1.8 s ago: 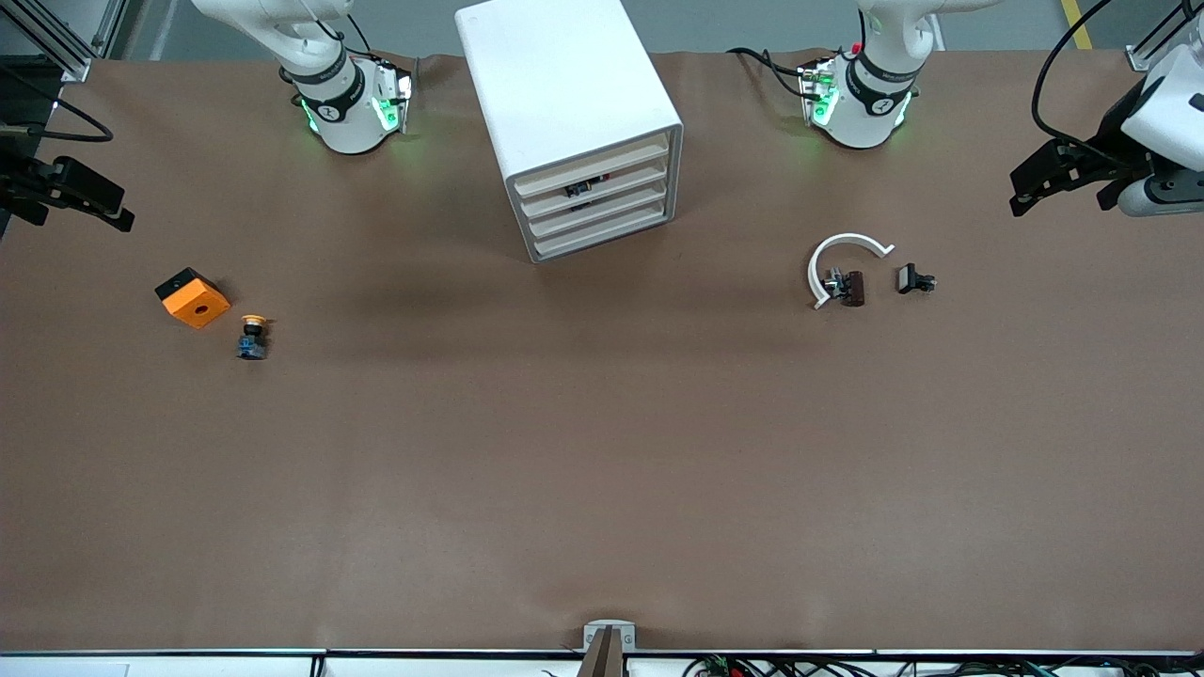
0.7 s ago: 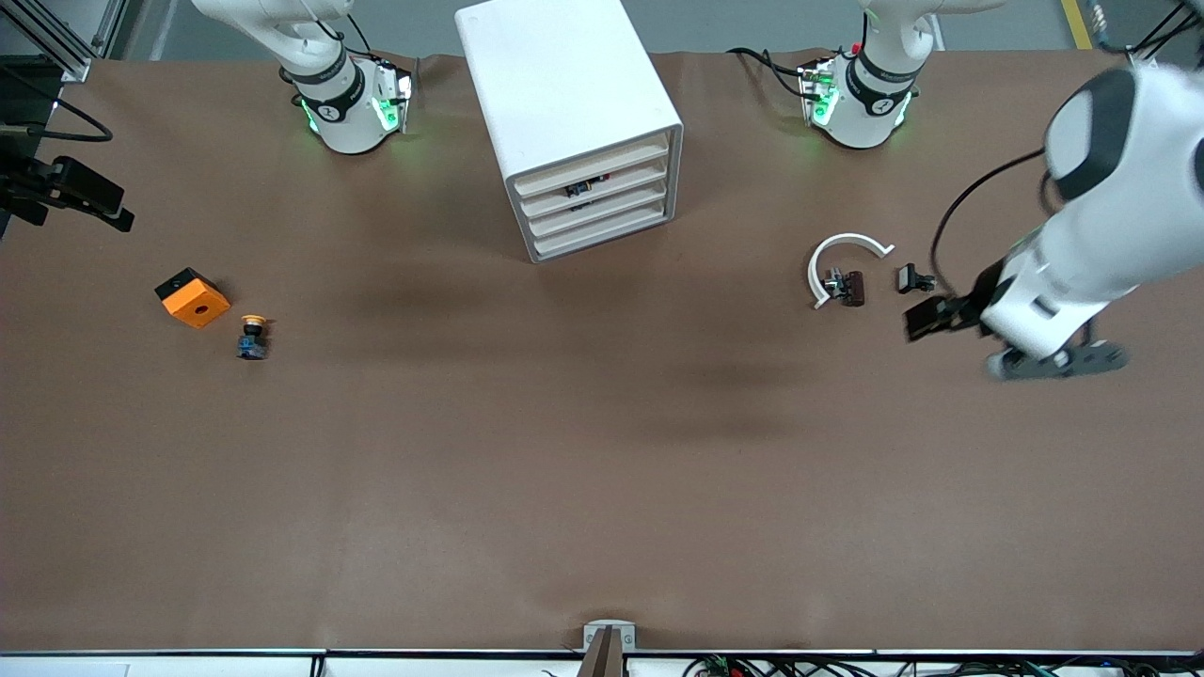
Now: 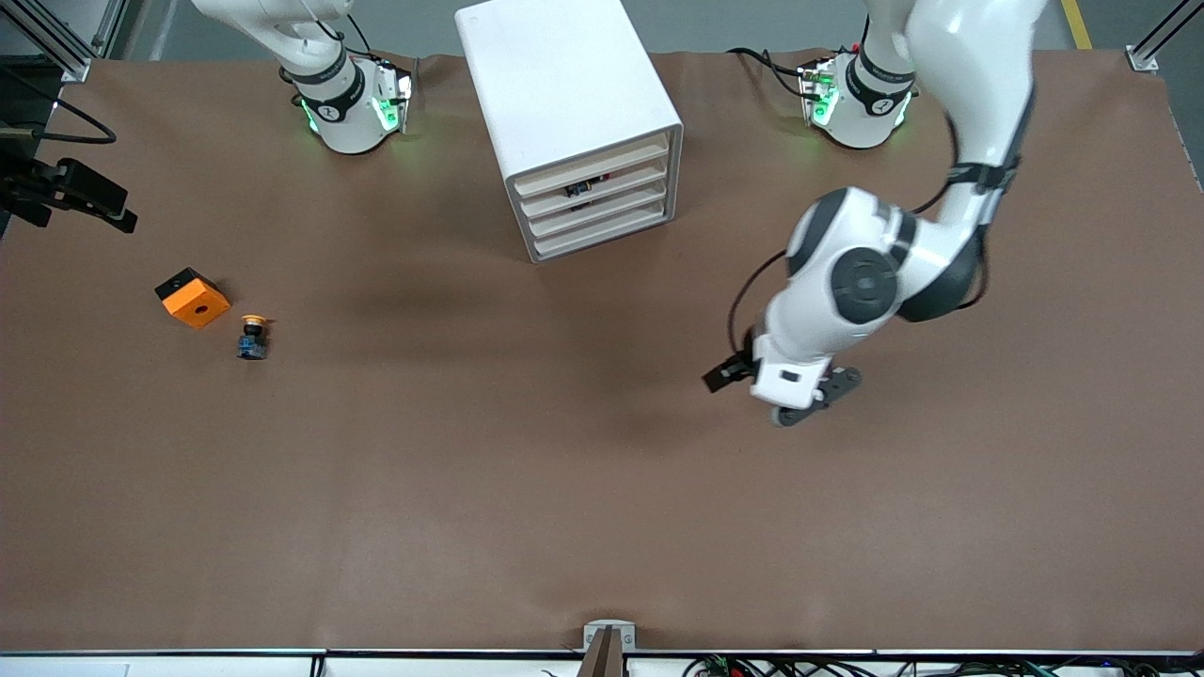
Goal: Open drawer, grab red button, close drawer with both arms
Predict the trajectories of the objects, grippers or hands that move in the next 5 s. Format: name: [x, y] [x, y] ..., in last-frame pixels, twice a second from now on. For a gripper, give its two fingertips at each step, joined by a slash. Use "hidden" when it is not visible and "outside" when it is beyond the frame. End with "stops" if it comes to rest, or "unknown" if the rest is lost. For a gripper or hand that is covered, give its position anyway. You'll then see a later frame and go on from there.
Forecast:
white drawer: [578, 132] [578, 132] [578, 132] [578, 132] [578, 132] [578, 132] [578, 132] [578, 132] [579, 136] [586, 158] [593, 180]
red push button: [585, 184] [585, 184] [585, 184] [585, 184] [585, 184] [585, 184] [585, 184] [585, 184] [586, 187] [591, 202] [595, 216]
robot's left gripper: [717, 382]/[764, 355] [641, 361]/[671, 318] [609, 316]/[623, 264] [607, 277]/[608, 226] [605, 245]/[606, 199] [602, 229]/[601, 196] [597, 220]/[595, 191] [588, 208]/[586, 184] [587, 198]/[586, 187] [592, 211]/[592, 205] [601, 238]/[600, 231]
robot's right gripper: [52, 220]/[132, 226] [70, 224]/[150, 227] [94, 230]/[173, 231] [179, 236]/[253, 245] [243, 260]/[311, 271] [253, 275]/[318, 286] [262, 279]/[327, 289] [265, 280]/[329, 290] [270, 282]/[334, 292] [282, 291]/[345, 303] [362, 279]/[419, 305]

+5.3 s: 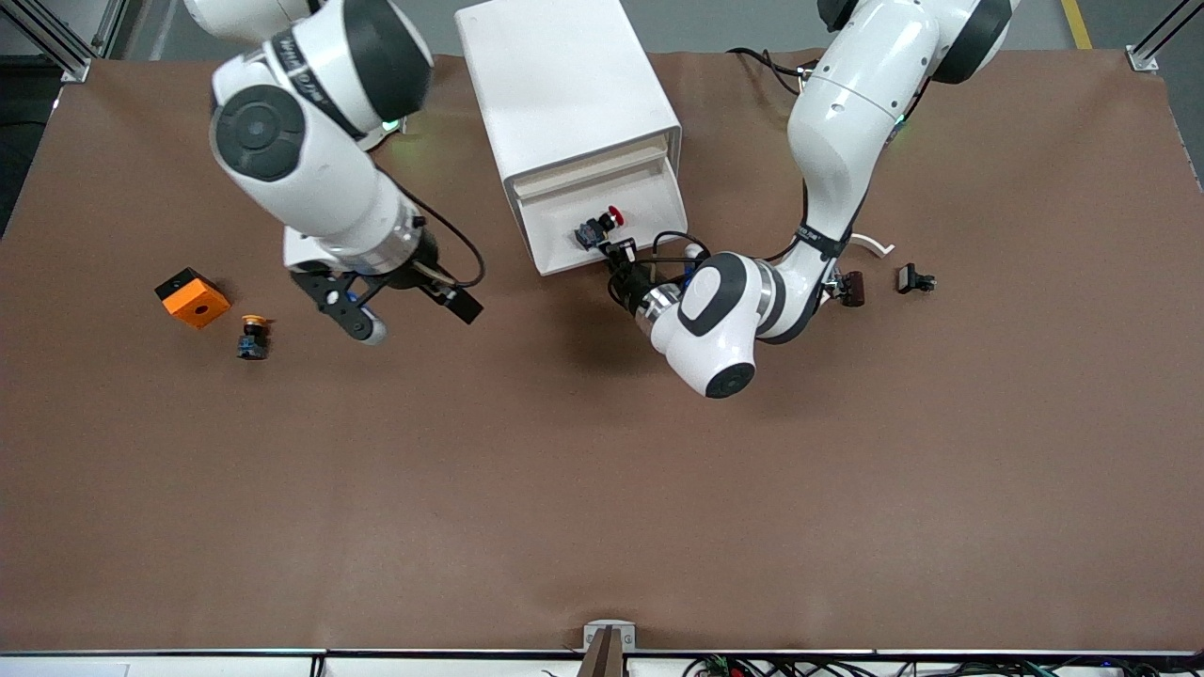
white drawer: [596, 196] [600, 203] [607, 221] stops
red push button: [598, 228] [600, 235] [608, 253] [609, 256] [609, 256] [609, 256] [609, 256] [609, 256] [609, 256] [609, 256] [591, 261]
robot's left gripper: [601, 251]/[600, 245] [603, 261]/[602, 254] [608, 292]/[607, 284] [608, 319]/[602, 279] [655, 351]/[647, 296] [751, 365]/[763, 300] [833, 342]/[884, 298] [893, 312]/[969, 299] [948, 281]/[1029, 274] [934, 288]/[1011, 284] [812, 332]/[876, 337]
robot's right gripper: [423, 274]/[470, 313] [503, 262]/[542, 306] [531, 251]/[569, 293] [551, 246]/[588, 286] [560, 242]/[598, 280] [575, 230]/[614, 265] [577, 245]/[615, 279] [579, 248]/[617, 282] [587, 249]/[619, 276] [595, 256]/[613, 269] [588, 257]/[607, 271]

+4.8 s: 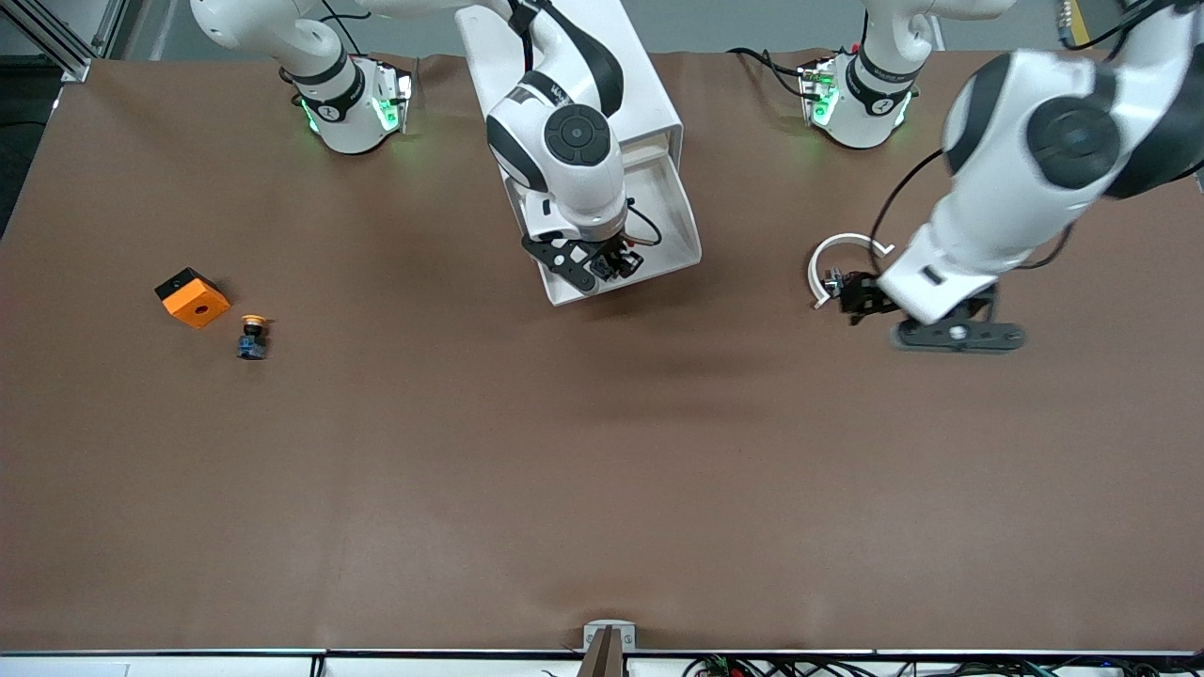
white drawer: [608, 224] [608, 224] [608, 224] [608, 224] [601, 203] [590, 169] [579, 136] stops
red push button: [611, 258] [552, 266] [387, 297] [315, 319] [287, 332] [285, 339] [282, 347] [290, 348] [299, 348] stops
robot's left gripper: [853, 320]/[922, 322] [727, 345]/[784, 346] [627, 340]/[680, 339] [611, 320]/[661, 316] [600, 287]/[650, 281] [588, 244]/[637, 237] [580, 223]/[628, 213] [581, 217]/[629, 206] [605, 289]/[654, 269] [729, 370]/[778, 342] [856, 401]/[915, 381]
robot's right gripper: [597, 259]/[616, 272] [527, 268]/[550, 281] [377, 315]/[404, 316] [310, 344]/[334, 337] [246, 350]/[269, 347] [261, 362]/[282, 360] [272, 361]/[293, 358] [283, 360]/[304, 359] [286, 356]/[306, 355] [269, 355]/[315, 352] [268, 335]/[319, 336]

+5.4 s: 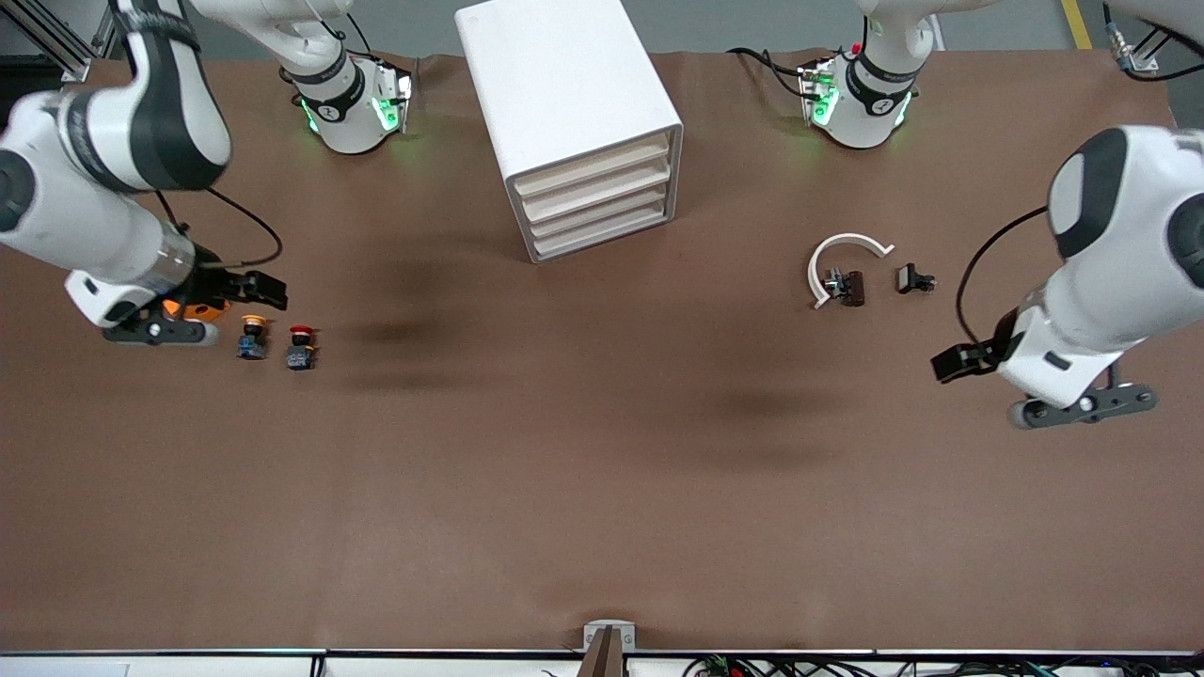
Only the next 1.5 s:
robot's left gripper: [944, 377]/[1012, 365] [1012, 305]/[1094, 293] [1028, 246]/[1110, 239] [1006, 215]/[1088, 211]
robot's right gripper: [224, 303]/[281, 303] [138, 263]/[205, 264] [82, 230]/[158, 232] [57, 216]/[136, 220]

